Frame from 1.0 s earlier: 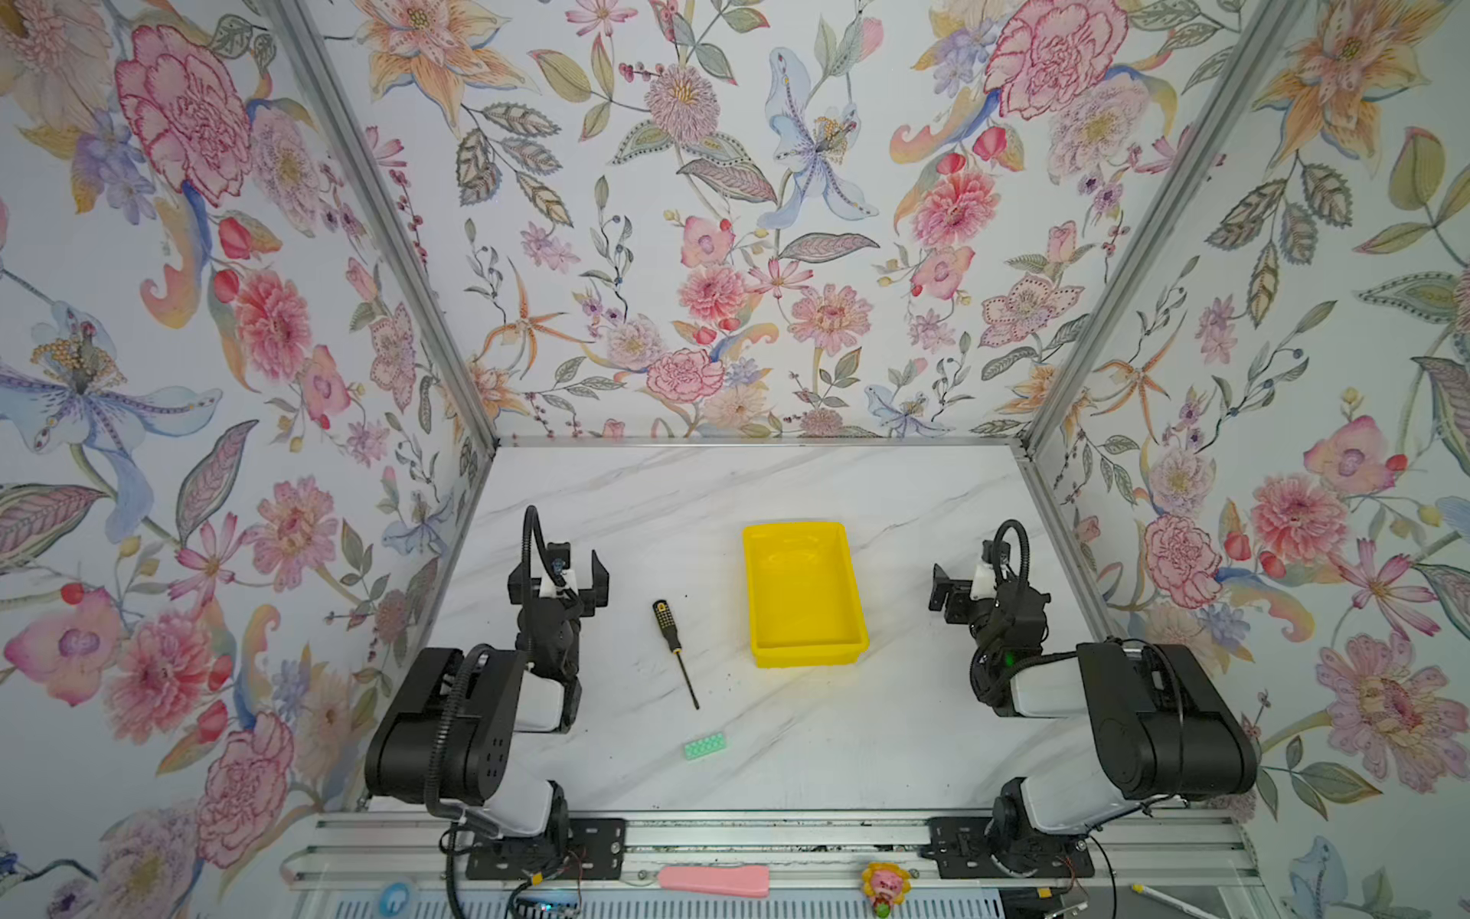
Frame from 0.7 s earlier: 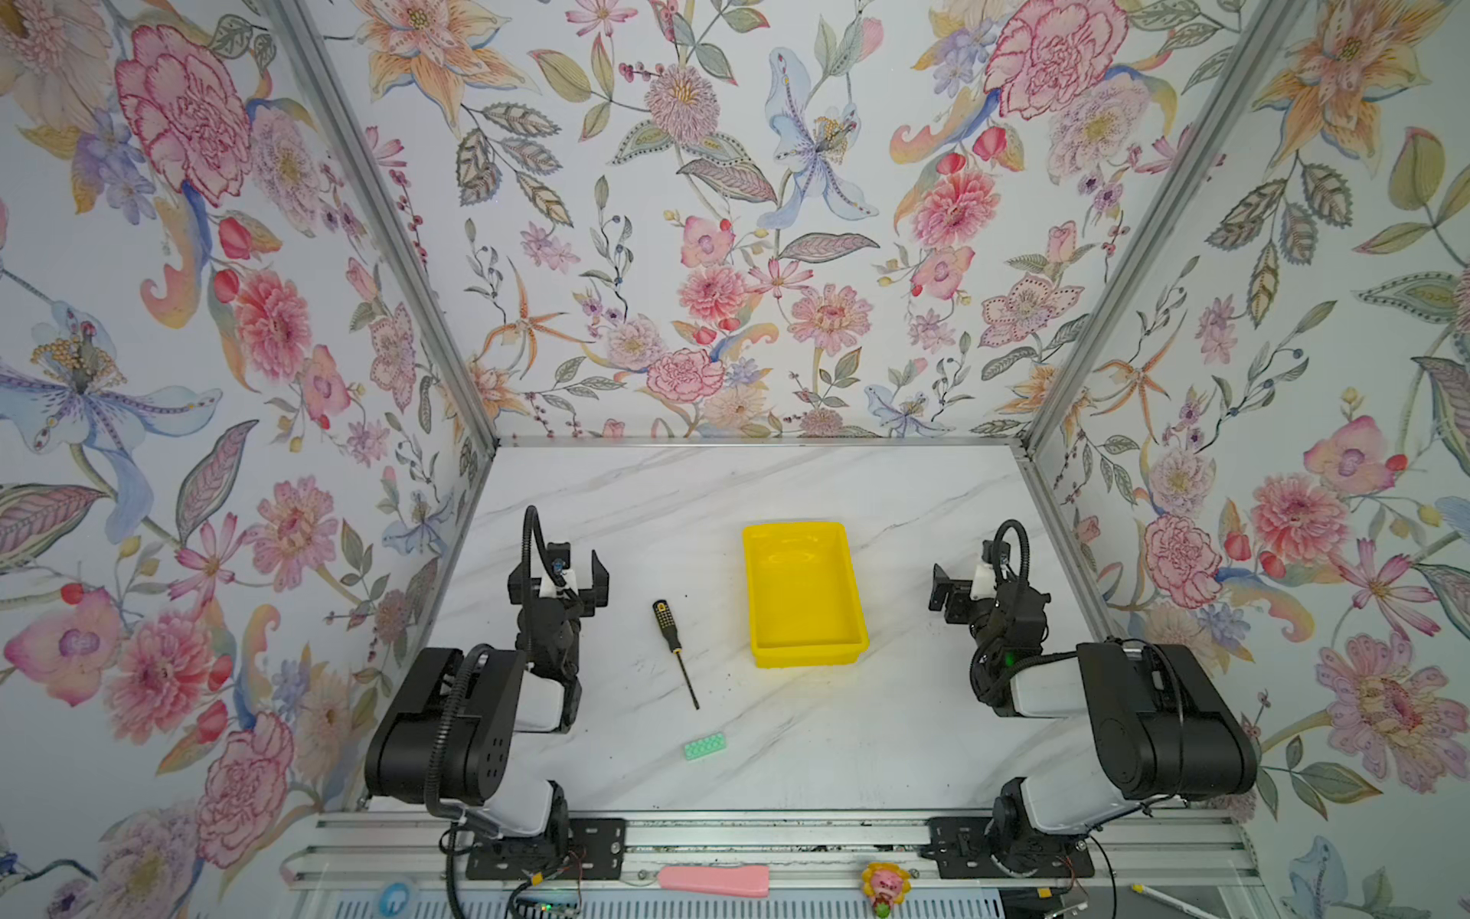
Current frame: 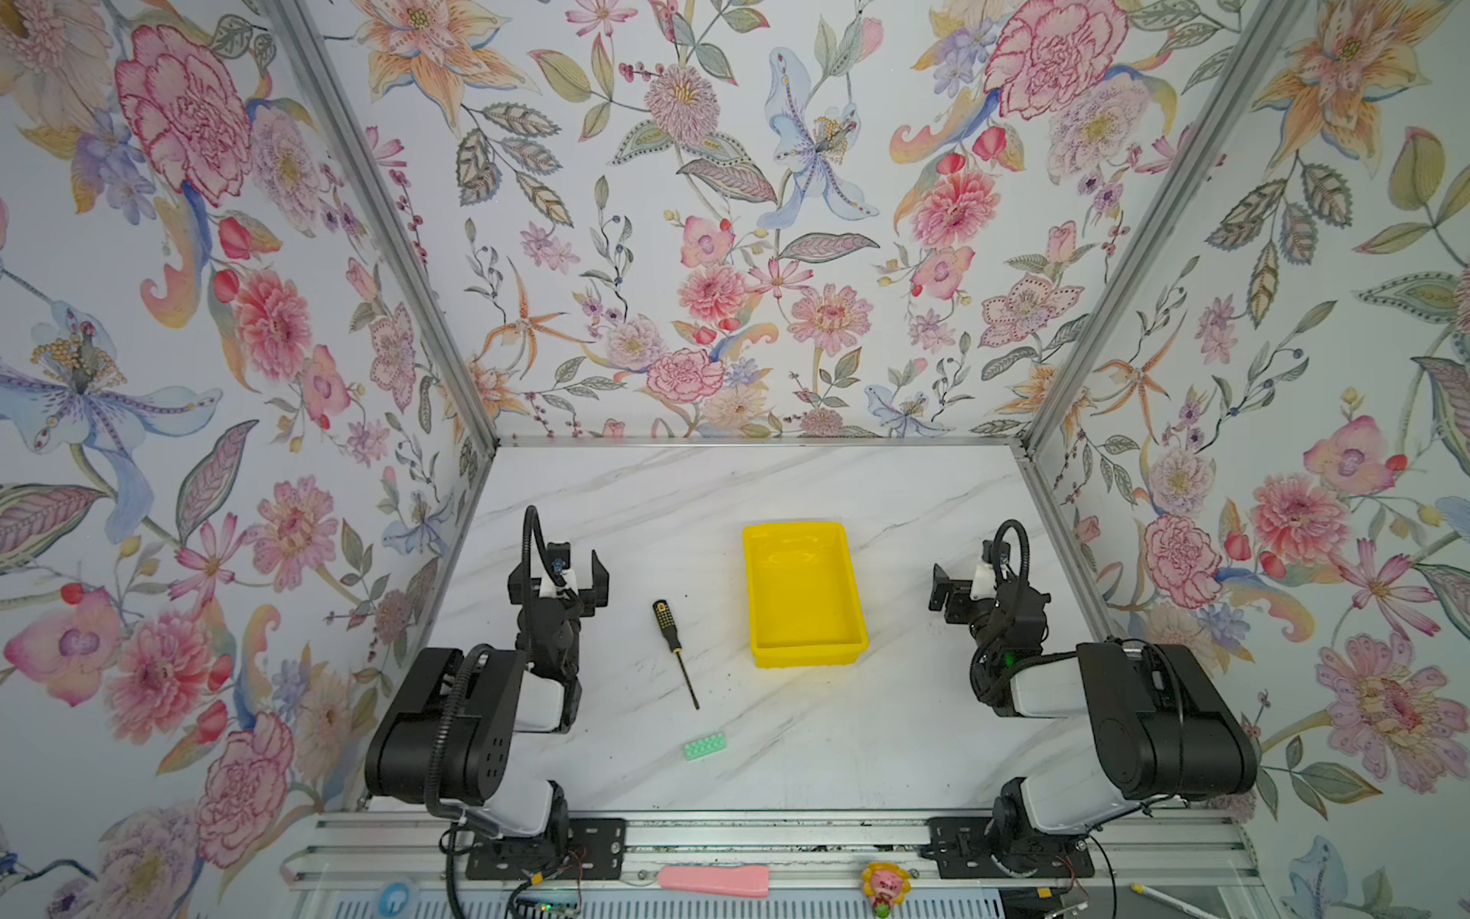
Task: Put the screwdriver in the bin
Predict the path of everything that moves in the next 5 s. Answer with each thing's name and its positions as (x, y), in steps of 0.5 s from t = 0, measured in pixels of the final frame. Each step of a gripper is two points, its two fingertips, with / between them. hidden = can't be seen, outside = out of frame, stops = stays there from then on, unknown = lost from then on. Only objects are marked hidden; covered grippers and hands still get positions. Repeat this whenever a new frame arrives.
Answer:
black and yellow screwdriver: (675, 643) (675, 643) (675, 643) (675, 643) (675, 643) (678, 637) (723, 589) (786, 541) (789, 568) (787, 585) (779, 590)
left gripper: (524, 558)/(595, 551) (519, 505)/(590, 492) (645, 531)/(698, 531) (642, 598)/(695, 590) (652, 626)/(684, 619) (663, 620)/(681, 616) (710, 570)/(730, 568) (775, 521)/(796, 521) (779, 550)/(800, 550) (765, 559)/(790, 559) (725, 539)/(761, 537)
right gripper: (935, 565)/(992, 563) (965, 522)/(1027, 531) (907, 526)/(965, 531) (816, 579)/(866, 563) (773, 596)/(821, 571) (780, 581)/(830, 559) (824, 554)/(879, 544) (877, 536)/(935, 538) (887, 543)/(946, 545) (907, 550)/(966, 554) (940, 558)/(997, 565)

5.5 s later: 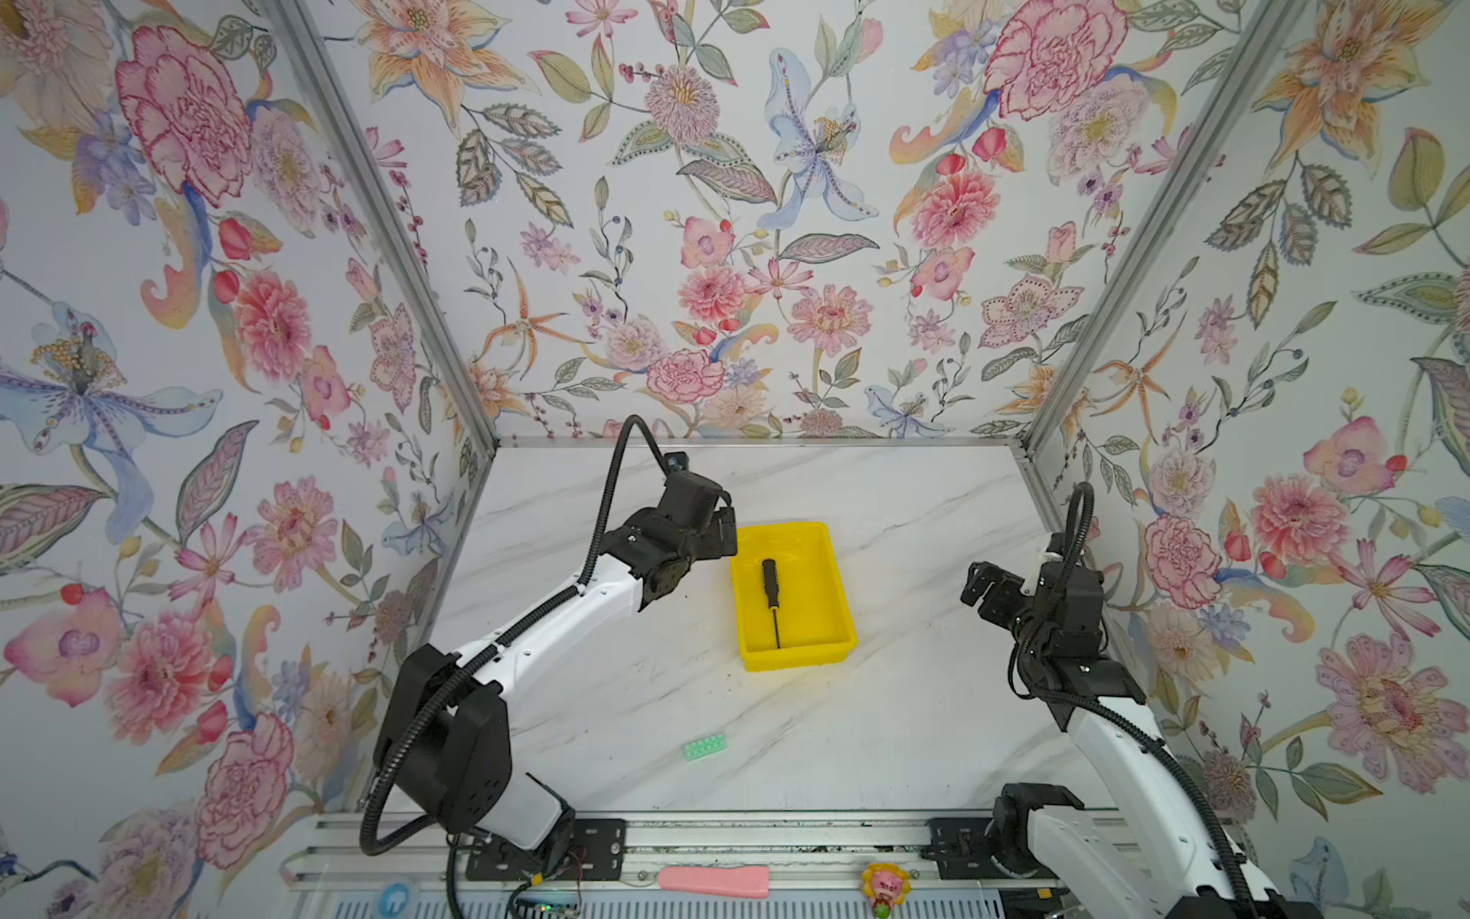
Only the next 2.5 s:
left gripper: (684, 519)/(733, 515) (601, 532)/(660, 527) (517, 545)/(588, 540) (514, 550)/(584, 544) stops
right gripper: (974, 565)/(1029, 577) (969, 567)/(1024, 577) (965, 570)/(1020, 577) (954, 567)/(1010, 572) (943, 565)/(1000, 567) (935, 563)/(992, 563)

